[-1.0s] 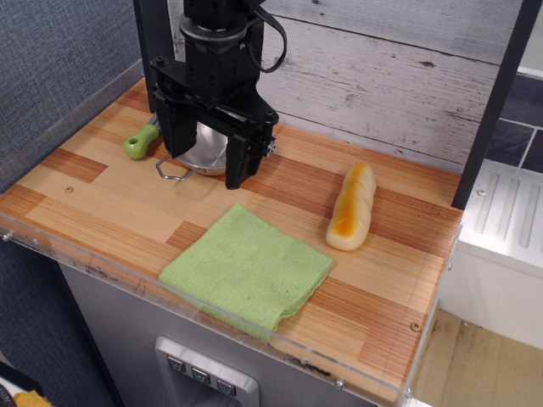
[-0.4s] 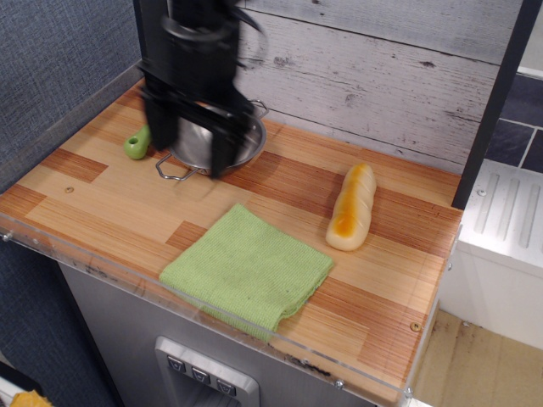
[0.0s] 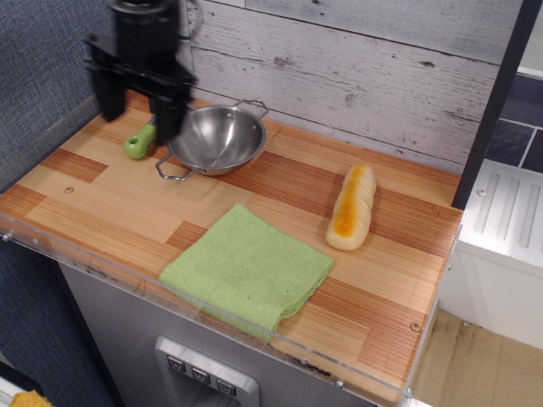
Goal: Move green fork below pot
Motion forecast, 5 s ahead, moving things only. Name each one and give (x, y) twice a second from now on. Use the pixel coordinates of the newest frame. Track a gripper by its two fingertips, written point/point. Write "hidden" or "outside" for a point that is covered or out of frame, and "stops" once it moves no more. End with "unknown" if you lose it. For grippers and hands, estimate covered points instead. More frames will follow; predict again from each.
green-handled grey spatula: (154, 132) (154, 132) (154, 132) (154, 132) (154, 132) (148, 137) (125, 141) (121, 183) (98, 198) (97, 202) (95, 206)
black robot gripper: (112, 118)/(165, 142) (94, 127)/(145, 146) (89, 134)/(139, 148) (98, 150)/(148, 161) (113, 156)/(152, 165) (110, 165)/(138, 170) (83, 173)/(115, 179) (73, 214)/(102, 224) (46, 221)/(70, 234) (49, 204)/(85, 222) (55, 175)/(112, 201)

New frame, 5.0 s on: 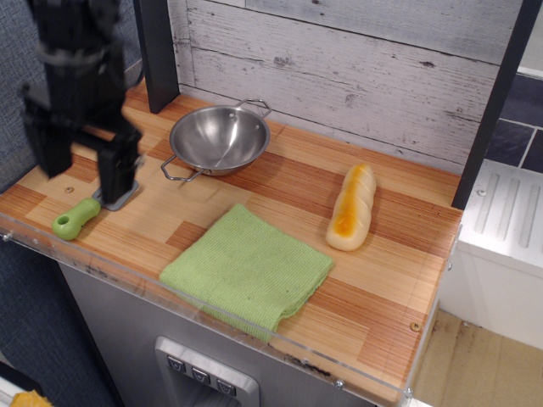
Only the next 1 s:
black robot gripper: (55, 175)/(112, 201) (136, 159)/(190, 179) (153, 142)/(205, 164)

